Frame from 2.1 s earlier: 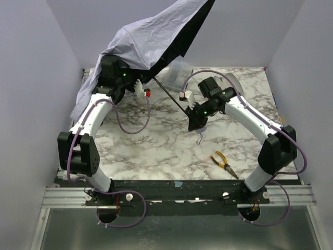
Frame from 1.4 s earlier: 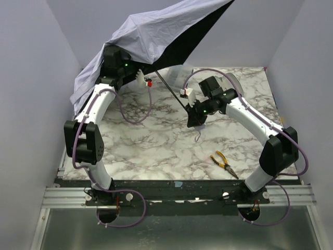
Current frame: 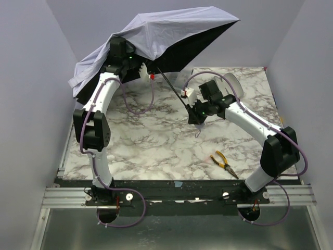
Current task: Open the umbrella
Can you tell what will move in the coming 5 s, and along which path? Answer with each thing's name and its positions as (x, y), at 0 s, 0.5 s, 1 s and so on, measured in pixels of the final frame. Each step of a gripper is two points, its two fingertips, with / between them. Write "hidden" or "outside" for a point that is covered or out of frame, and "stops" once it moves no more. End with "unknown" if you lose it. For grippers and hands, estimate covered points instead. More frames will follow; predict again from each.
lavender umbrella with black lining: (151, 53) (121, 45) (117, 44) (140, 46) (149, 45) (160, 40) (166, 36) (165, 33) (168, 40) (166, 40) (149, 44)
robot's left gripper: (143, 45)/(142, 47) (111, 38)/(110, 40) (108, 35)/(108, 36) (130, 37)/(129, 37) (138, 40)/(137, 43) (143, 55)/(144, 66) (131, 34)/(143, 48) outside/(113, 4) (134, 36)/(137, 43) (133, 31)/(135, 36) (101, 19)/(103, 21)
robot's right gripper: (190, 125)/(191, 124) (178, 116)/(181, 107) (171, 113)/(178, 102) (160, 104)/(166, 96) (158, 99)/(158, 98) (160, 87)/(160, 87) (164, 84)/(164, 84) (166, 85)/(167, 85) (165, 87)/(166, 87) (166, 90)/(166, 90) (170, 88)/(171, 88)

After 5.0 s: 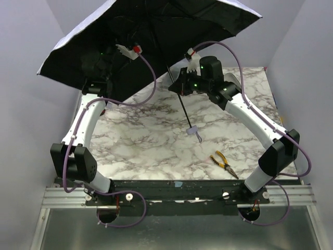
lavender umbrella with black lining: (149, 44) (150, 43) (151, 43) (152, 42) (154, 40) (156, 39) (154, 41) (155, 40) (154, 41) (157, 45) (159, 47)
robot's left gripper: (101, 19)/(102, 21) (122, 43)/(124, 49) (124, 49)/(125, 53) (97, 45)/(99, 49) (127, 38)/(135, 47) (149, 47)/(157, 52) (151, 52)/(157, 52) (151, 56)/(157, 54) (158, 56)/(159, 56) (157, 68)/(157, 68) (156, 80)/(157, 79)
robot's right gripper: (170, 88)/(171, 88) (168, 85)/(169, 85) (168, 85)/(168, 85) (171, 81)/(171, 81) (166, 81)/(166, 81) (159, 84)/(160, 84) (159, 87)/(159, 87) (157, 84)/(157, 83) (152, 86)/(155, 85) (168, 62)/(170, 60) (198, 24)/(199, 23)

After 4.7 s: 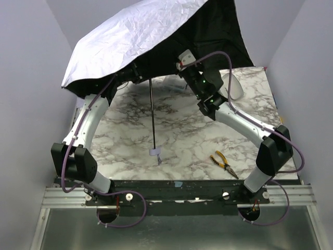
lavender umbrella with black lining: (158, 46) (160, 48) (163, 50) (166, 51) (171, 51) (174, 59) (202, 47) (224, 59) (247, 70) (238, 83) (234, 89)
robot's left gripper: (158, 73)/(158, 73) (153, 80)/(153, 80) (158, 80)/(158, 80) (164, 80)/(165, 80) (168, 80)/(168, 80) (170, 79)/(171, 79) (164, 87)/(171, 92) (155, 102)/(163, 113) (140, 103)/(150, 112) (131, 102)/(143, 108) (123, 102)/(136, 106)
robot's right gripper: (174, 51)/(175, 50) (209, 19)/(210, 19) (177, 61)/(183, 52) (159, 70)/(165, 65) (159, 62)/(164, 62) (163, 57)/(164, 57) (203, 34)/(204, 35) (241, 38)/(241, 38) (240, 59)/(243, 60) (224, 84)/(236, 88) (215, 111)/(228, 109)

